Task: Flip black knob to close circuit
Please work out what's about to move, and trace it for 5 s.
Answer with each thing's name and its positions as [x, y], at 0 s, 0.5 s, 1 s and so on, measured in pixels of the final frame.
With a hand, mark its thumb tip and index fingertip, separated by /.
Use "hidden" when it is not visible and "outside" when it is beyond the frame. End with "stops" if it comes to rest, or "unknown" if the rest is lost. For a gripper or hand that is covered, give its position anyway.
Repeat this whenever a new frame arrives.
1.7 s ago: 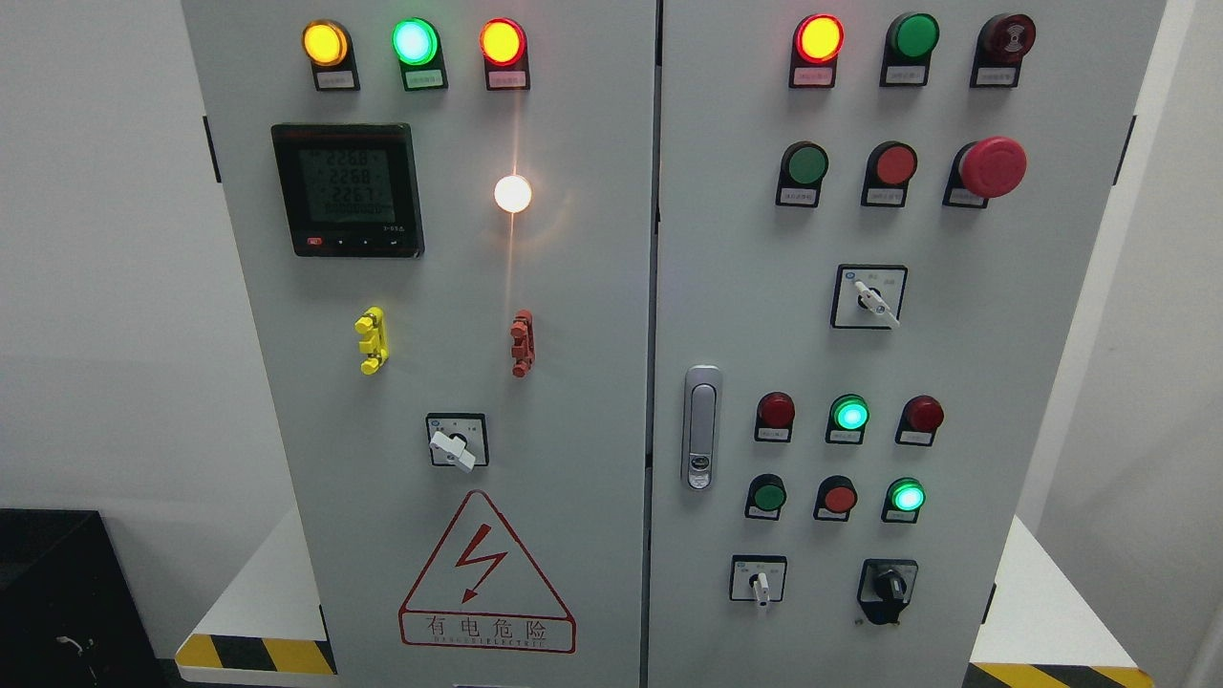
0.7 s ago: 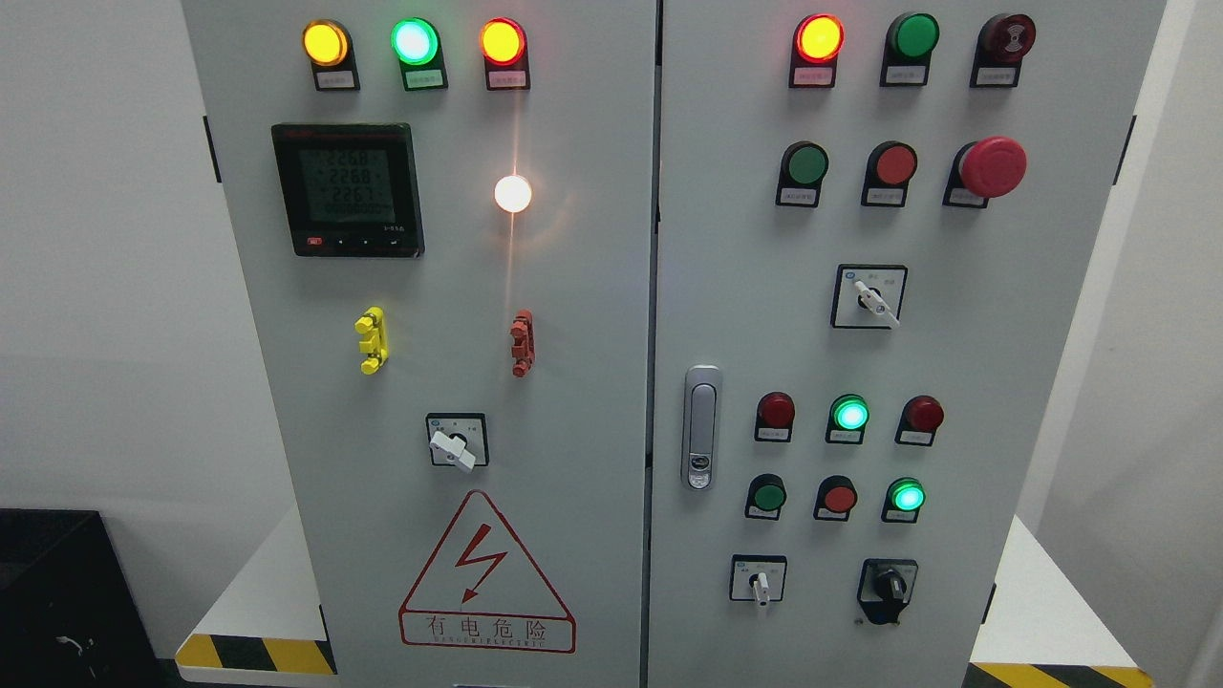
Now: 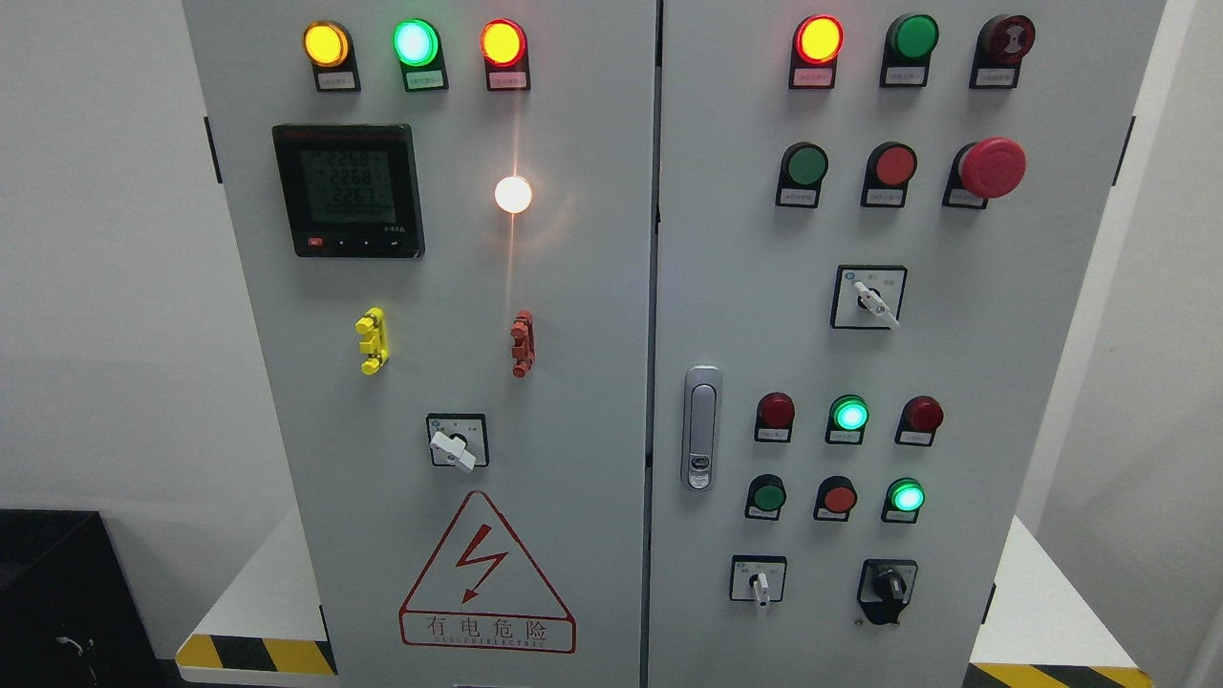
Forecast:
grey robot hand: outside outside outside outside outside outside outside [831, 675]/[906, 684] [836, 654]/[907, 682] [845, 627]/[913, 673] [853, 612]/[920, 663]

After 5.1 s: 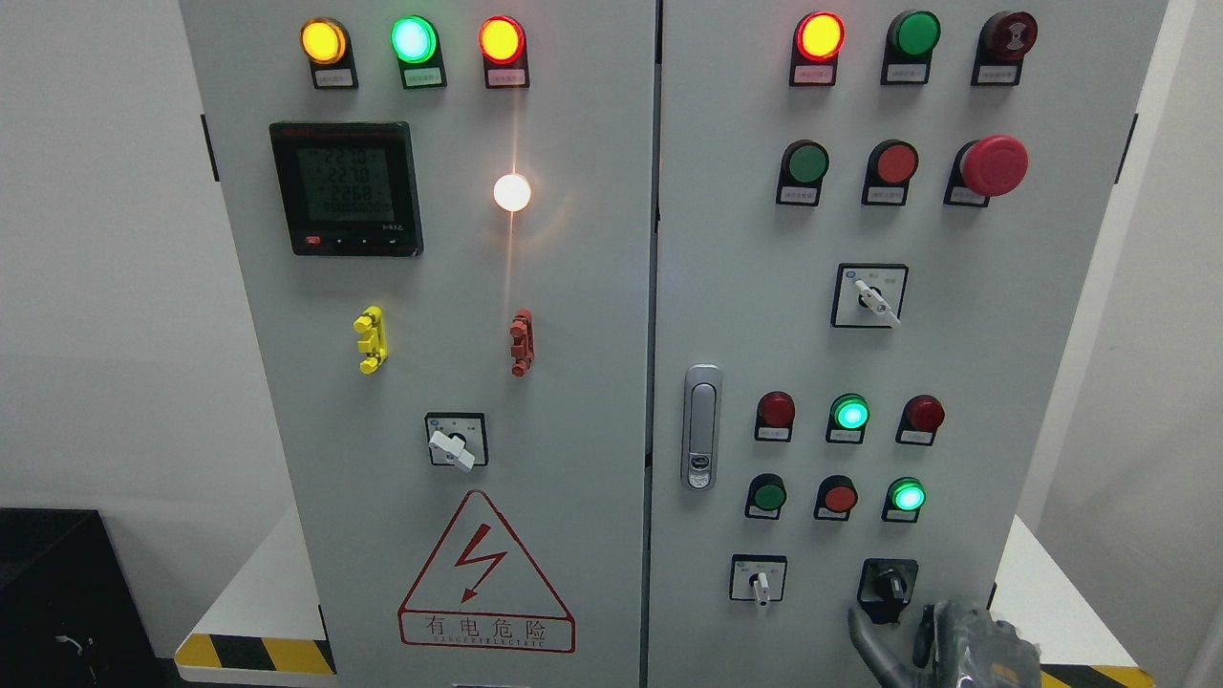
grey robot hand: [854, 610]/[921, 661] [866, 606]/[931, 657] [872, 607]/[942, 660] [880, 610]/[952, 660] [889, 614]/[963, 657] [894, 615]/[967, 656] [897, 615]/[968, 657] [896, 613]/[964, 655] [886, 607]/[954, 654] [875, 608]/[941, 657] [861, 634]/[926, 678]

